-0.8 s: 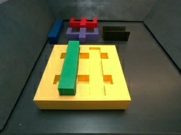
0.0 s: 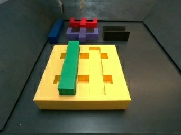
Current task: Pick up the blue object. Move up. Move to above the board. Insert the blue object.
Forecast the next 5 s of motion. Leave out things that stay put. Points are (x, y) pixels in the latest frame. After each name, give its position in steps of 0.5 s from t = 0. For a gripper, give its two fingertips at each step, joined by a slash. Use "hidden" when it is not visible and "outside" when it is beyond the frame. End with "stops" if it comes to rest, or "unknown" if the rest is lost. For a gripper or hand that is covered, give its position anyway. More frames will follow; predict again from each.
blue rectangular bar: (56, 32) (56, 32) (56, 32) (56, 32) (56, 32) (56, 32) (57, 31) (57, 31) (56, 31) (56, 26) hidden
robot gripper: (62, 14)/(81, 14) (56, 20)/(73, 20) (51, 25)/(67, 25) (51, 28)/(67, 28) (51, 30)/(67, 30) (52, 30)/(64, 30) (54, 30)/(62, 30) (54, 29)/(62, 29) (53, 29)/(62, 30) (53, 24)/(62, 24) outside

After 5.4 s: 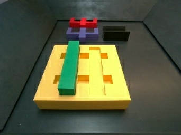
blue rectangular bar: hidden hidden hidden hidden (97, 1) (106, 24) (111, 48) (106, 59) (100, 66) (97, 67) (97, 69)
robot gripper: outside outside outside outside outside (98, 27)/(117, 27) (100, 40)/(117, 41) (96, 52)/(113, 52) (91, 59)/(107, 59) (89, 61)/(104, 61) (88, 62)/(104, 63)

